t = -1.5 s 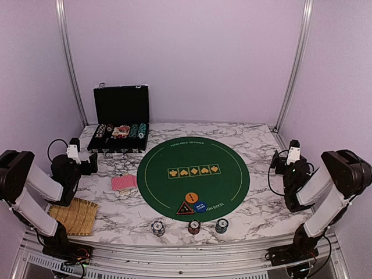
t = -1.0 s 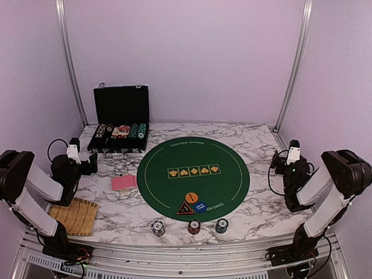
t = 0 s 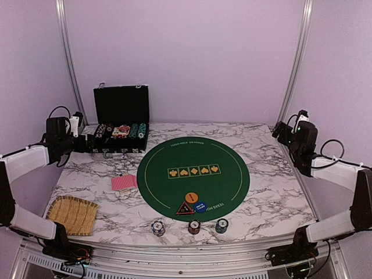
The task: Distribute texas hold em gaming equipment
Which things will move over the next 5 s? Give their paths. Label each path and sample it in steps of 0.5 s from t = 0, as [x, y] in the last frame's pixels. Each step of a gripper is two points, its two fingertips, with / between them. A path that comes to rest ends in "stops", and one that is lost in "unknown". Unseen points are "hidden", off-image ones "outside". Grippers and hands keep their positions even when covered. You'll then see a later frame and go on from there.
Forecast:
robot's left gripper: [77, 137]/[96, 140] [76, 144]/[94, 147] [75, 144]/[93, 147] [75, 145]/[94, 149] [75, 141]/[93, 144] [75, 140]/[93, 142] stops
robot's right gripper: [276, 123]/[294, 133] [200, 158]/[218, 153] [175, 204]/[187, 193] [182, 214]/[191, 205] [184, 216]/[191, 208] [184, 214]/[190, 208] [184, 214]/[190, 208] [187, 217]/[193, 210] [186, 214]/[190, 209] [184, 216]/[189, 210] [182, 214]/[186, 209]

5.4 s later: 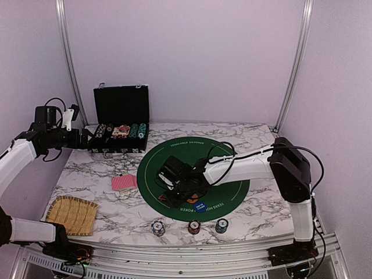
black and red triangular all-in marker: [166, 196] [158, 177] [156, 170] stops
orange big blind button: [191, 198] [191, 198] [191, 198] [191, 198] hidden hidden hidden hidden hidden hidden [198, 149]
robot's right gripper: [170, 202]/[175, 198] [161, 182]/[167, 180] [157, 173]/[167, 170] [174, 183]/[193, 176] [180, 202]/[197, 194] [184, 203]/[199, 196] [188, 200]/[199, 196] [189, 189]/[199, 186] [196, 167]/[206, 165] [196, 153]/[205, 151] [194, 153]/[208, 150]

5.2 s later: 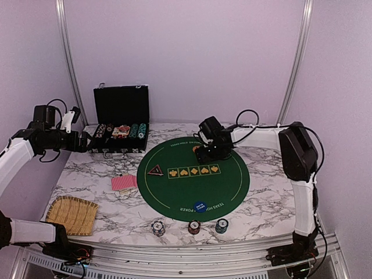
blue small blind button: [200, 207] hidden hidden hidden hidden hidden [214, 203] [217, 203] [221, 203] [224, 203] [224, 203]
robot's right gripper: [197, 161]/[212, 157] [190, 210]/[203, 200] [193, 209]/[204, 200] [202, 208]/[211, 200] [214, 204]/[224, 197] [200, 199]/[211, 191] [205, 201]/[213, 195] [216, 201]/[224, 196] [189, 188]/[207, 175] [149, 221]/[164, 200] [150, 230]/[163, 210]

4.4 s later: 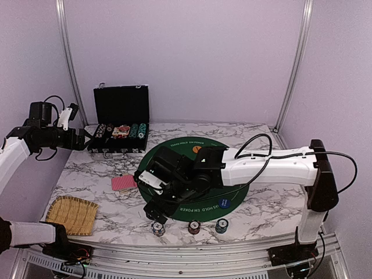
small stack of white and dark poker chips: [158, 226] hidden hidden hidden hidden hidden hidden hidden [157, 185] stops
robot's right gripper: [149, 216]/[165, 195] [150, 230]/[164, 209] [151, 234]/[162, 217] [153, 235]/[161, 221] [154, 232]/[159, 223] [154, 232]/[159, 224] [151, 225]/[156, 217] [153, 185]/[160, 179] [155, 186]/[161, 181] [152, 185]/[159, 182] [150, 185]/[160, 180]

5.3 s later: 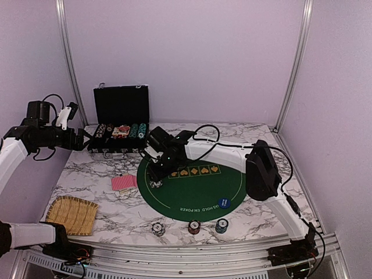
small stack of white and dark poker chips: [158, 228] [158, 228] [158, 228] hidden hidden hidden hidden hidden hidden hidden [209, 151]
robot's right gripper: [152, 179]/[162, 173] [144, 210]/[159, 194] [148, 228]/[161, 210] [149, 234]/[161, 216] [150, 236]/[162, 217] [152, 235]/[161, 220] [154, 233]/[160, 224] [154, 232]/[159, 224] [152, 216]/[158, 208] [184, 163]/[191, 158] [204, 150]/[211, 148]

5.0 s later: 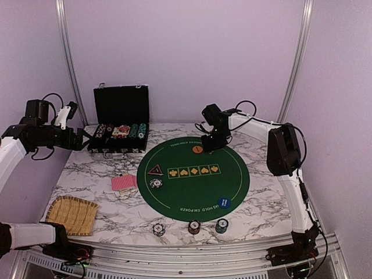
small stack of white and dark poker chips: [159, 229] [159, 229] [159, 229] [159, 229] [159, 229] hidden hidden hidden hidden [158, 226] [164, 213]
robot's right gripper: [205, 151]/[212, 149] [206, 153]/[213, 151] [205, 155]/[215, 152] [200, 148]/[213, 143] [153, 203]/[169, 184] [150, 232]/[163, 212] [152, 233]/[162, 218] [155, 234]/[162, 224] [155, 234]/[160, 226] [155, 232]/[161, 224] [180, 209]/[187, 203]

